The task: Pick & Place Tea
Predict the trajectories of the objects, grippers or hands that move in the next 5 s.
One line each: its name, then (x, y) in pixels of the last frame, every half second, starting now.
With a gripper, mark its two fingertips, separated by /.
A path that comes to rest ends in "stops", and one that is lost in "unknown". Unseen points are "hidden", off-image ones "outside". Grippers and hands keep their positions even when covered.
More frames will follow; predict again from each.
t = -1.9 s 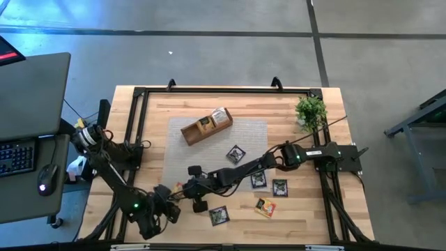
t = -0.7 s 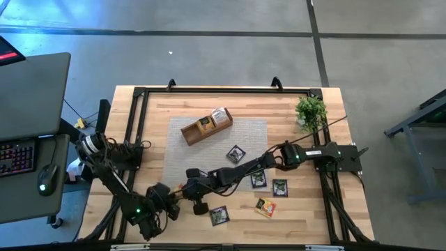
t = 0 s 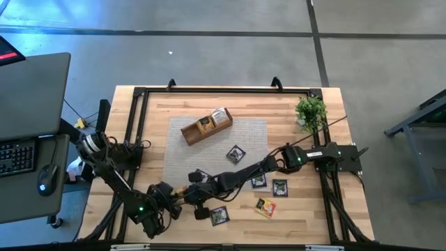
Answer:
yellow and red tea packet: (178, 194) (174, 166) hidden hidden hidden hidden hidden hidden (204, 128) hidden hidden
robot's left gripper: (177, 197)/(177, 197) (168, 172)/(168, 173) (183, 135)/(183, 135) (201, 119)/(201, 119) (198, 121)/(198, 121) (199, 119)/(199, 119) (200, 116)/(200, 121) (202, 117)/(204, 122) (201, 113)/(206, 117) (205, 118)/(209, 123) (205, 117)/(209, 123)
robot's right gripper: (189, 199)/(189, 199) (191, 185)/(191, 185) (222, 171)/(222, 171) (243, 168)/(243, 168) (245, 165)/(245, 165) stops

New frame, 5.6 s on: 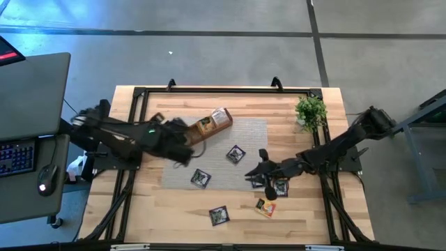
yellow and red tea packet: (266, 207) hidden hidden hidden (240, 191) (213, 151) (205, 129) (203, 124) stops
robot's left gripper: (178, 127)/(183, 132) (163, 145)/(168, 149) (168, 149)/(173, 153) stops
robot's right gripper: (245, 180)/(245, 177) (245, 211)/(240, 204) (259, 204)/(256, 198) (259, 200)/(258, 198) (240, 203)/(240, 203) (216, 148)/(216, 148) (209, 124)/(209, 124) (209, 122)/(209, 122) (210, 122)/(210, 122) (206, 125)/(205, 123) (209, 138)/(208, 134)

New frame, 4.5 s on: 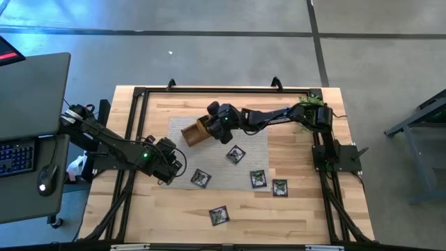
dark tea packet: (236, 154) (236, 154) hidden hidden hidden hidden hidden (229, 137) stops
robot's left gripper: (170, 147)/(175, 151) (171, 147)/(176, 151) (174, 149)/(178, 153) (174, 149)/(179, 153) (175, 149)/(179, 154) (175, 149)/(179, 154) (176, 150)/(180, 155) (186, 168)/(189, 173) (190, 174)/(194, 178) stops
robot's right gripper: (206, 125)/(205, 123) (210, 140)/(209, 137) (229, 159)/(227, 155) (231, 161)/(226, 155) (233, 161)/(229, 156) (231, 159)/(231, 158) (227, 151)/(227, 150) (211, 180)/(208, 175) (207, 184)/(206, 182) (208, 182)/(208, 182) (212, 187)/(212, 187)

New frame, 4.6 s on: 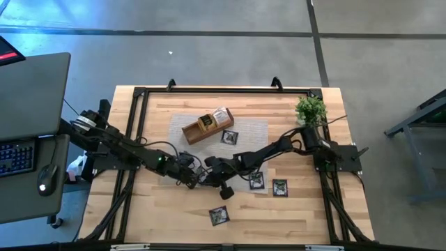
dark tea packet: (201, 176) (201, 177) (201, 178) (201, 178) (199, 175) (196, 157) (193, 139) hidden hidden hidden hidden
robot's left gripper: (192, 173)/(196, 177) (192, 175)/(196, 178) (192, 175)/(196, 178) (192, 175)/(196, 179) (194, 177)/(194, 177) (193, 175)/(193, 175) (187, 135)/(187, 135) (185, 125)/(185, 125) (187, 125)/(187, 125) (188, 124)/(189, 127) (185, 116)/(187, 120)
robot's right gripper: (208, 182)/(208, 182) (212, 187)/(212, 187) (208, 180)/(208, 180) (209, 180)/(209, 180) (210, 179)/(209, 179) (209, 179)/(209, 179) (216, 177)/(215, 176) stops

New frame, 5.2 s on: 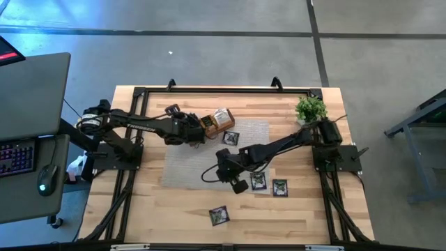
dark tea packet: (259, 181) (258, 181) (258, 180) (257, 179) (231, 166) (206, 153) hidden hidden hidden hidden (192, 131)
robot's left gripper: (183, 114)/(185, 117) (181, 110)/(184, 113) (179, 110)/(182, 113) (179, 110)/(182, 113) (178, 108)/(181, 111) (173, 102)/(177, 105) (172, 102)/(176, 105) (172, 102)/(176, 105) (172, 103)/(176, 106) (170, 103)/(173, 106) (158, 106)/(161, 109)
robot's right gripper: (222, 177)/(221, 176) (250, 170)/(249, 167) (256, 178)/(255, 171) (261, 176)/(261, 172) (240, 166)/(240, 166) (204, 134)/(204, 134) (195, 127)/(195, 127) (193, 131)/(193, 130) (194, 129)/(193, 127) (193, 129)/(193, 126) (222, 124)/(222, 121)

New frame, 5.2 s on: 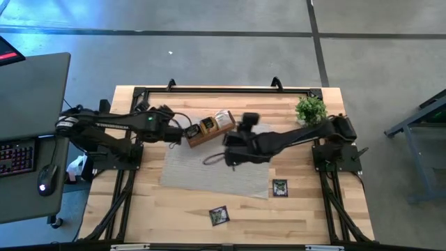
robot's left gripper: (158, 109)/(161, 112) (160, 124)/(163, 127) (180, 141)/(182, 145) stops
robot's right gripper: (237, 125)/(238, 121) (264, 134)/(266, 130) (247, 149)/(248, 145) (237, 138)/(240, 133) (235, 136)/(239, 133) (237, 138)/(241, 135) (236, 139)/(240, 137) (234, 138)/(236, 136) (232, 138)/(234, 136) (226, 144)/(229, 138) (226, 146)/(229, 141)

